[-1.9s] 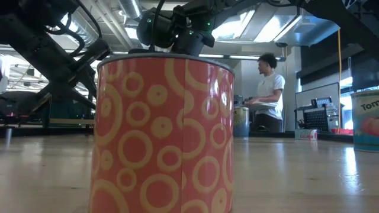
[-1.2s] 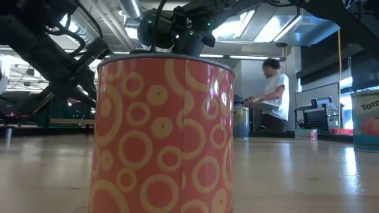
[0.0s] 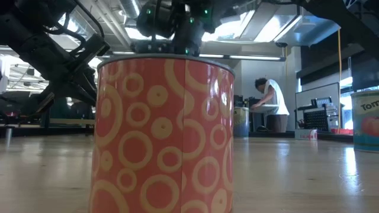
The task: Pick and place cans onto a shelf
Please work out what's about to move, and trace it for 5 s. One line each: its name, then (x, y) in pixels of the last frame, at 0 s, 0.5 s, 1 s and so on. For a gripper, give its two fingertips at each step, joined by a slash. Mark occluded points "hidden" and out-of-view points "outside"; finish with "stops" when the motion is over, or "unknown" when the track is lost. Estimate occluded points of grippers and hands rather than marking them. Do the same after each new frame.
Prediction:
blue and yellow carrots can: hidden hidden hidden (99, 118) (55, 110) (21, 72) (10, 65) (14, 80) (20, 99) (19, 109) (18, 105)
robot's left gripper: (102, 113)/(102, 113) (102, 113)/(102, 113) (100, 110)/(100, 110) (86, 97)/(86, 97) (48, 85)/(48, 85) (8, 38)/(8, 38) outside (8, 44)/(8, 44) (14, 68)/(14, 68) (11, 80)/(11, 80) (14, 75)/(14, 75)
robot's right gripper: (158, 117)/(158, 117) (155, 92)/(155, 92) (149, 64)/(149, 64) (154, 57)/(154, 57) (156, 46)/(156, 47) (153, 29)/(153, 29) (148, 25)/(148, 25) stops

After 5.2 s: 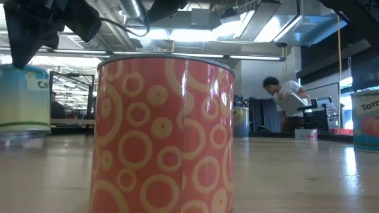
blue and yellow carrots can: (19, 102) (35, 108) (32, 109) (29, 110) stops
robot's left gripper: (17, 67)/(17, 67) (29, 76)/(29, 76) (24, 80)/(23, 79) (42, 61)/(42, 59) (53, 34)/(52, 32) (34, 75)/(33, 75) (31, 80)/(31, 80) (37, 59)/(37, 59) (48, 64)/(49, 62) (49, 73)/(50, 72) (50, 79)/(51, 78)
robot's right gripper: (146, 24)/(146, 24) (146, 24)/(146, 24) (146, 24)/(146, 24) (146, 24)/(146, 24) (138, 13)/(138, 14) (141, 17)/(140, 17) stops

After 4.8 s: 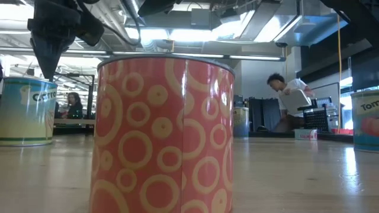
blue and yellow carrots can: (27, 111) (27, 111) (27, 111) (27, 111) (28, 111) (30, 111) (43, 112) (43, 112) (40, 108) (50, 103) (79, 98)
robot's left gripper: (49, 78)/(50, 78) (49, 78)/(49, 77) (48, 79)/(48, 78) (47, 89)/(46, 89) (49, 90)/(48, 89) (52, 90)/(51, 90) (53, 90)/(53, 90) (52, 90)/(52, 90) (43, 88)/(43, 88) (62, 75)/(62, 75) (93, 64)/(93, 64)
robot's right gripper: (140, 15)/(140, 16) (140, 15)/(140, 16) (140, 15)/(140, 16) (140, 15)/(140, 16) (140, 15)/(140, 16) (140, 15)/(140, 16) (140, 15)/(140, 16) (140, 15)/(140, 16) outside outside outside

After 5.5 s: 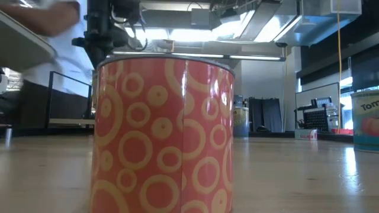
blue and yellow carrots can: (108, 93) (109, 101) (108, 103) (108, 104) (106, 104) (105, 104) stops
robot's left gripper: (100, 72)/(100, 72) (99, 85)/(99, 85) (98, 91)/(99, 91) (99, 89)/(99, 89) (98, 89)/(100, 89) (110, 65)/(112, 65) (126, 10)/(127, 9) (101, 8)/(102, 6) (108, 51)/(108, 51) (111, 84)/(111, 84) (109, 94)/(109, 94)

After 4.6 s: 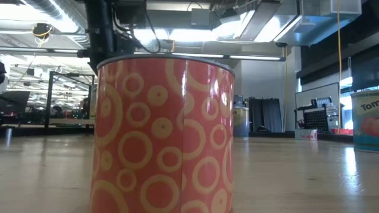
blue and yellow carrots can: (105, 104) (103, 104) (100, 105) (99, 105) (98, 105) stops
robot's left gripper: (110, 89)/(110, 89) (108, 94)/(108, 94) (104, 94)/(104, 94) (105, 96)/(105, 96) (100, 95)/(100, 95) (96, 94)/(96, 94) (93, 96)/(93, 96) (81, 94)/(81, 94) (86, 96)/(86, 96) (89, 96)/(89, 96) (100, 82)/(100, 82)

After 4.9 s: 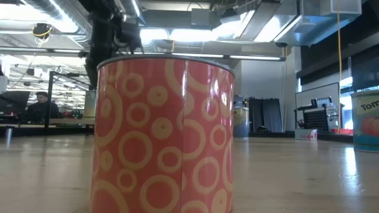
robot's left gripper: (96, 89)/(96, 89) (117, 52)/(117, 52) (97, 25)/(97, 25) outside outside outside outside outside outside outside outside
robot's right gripper: outside outside (236, 14)/(236, 14) (234, 13)/(234, 13) stops

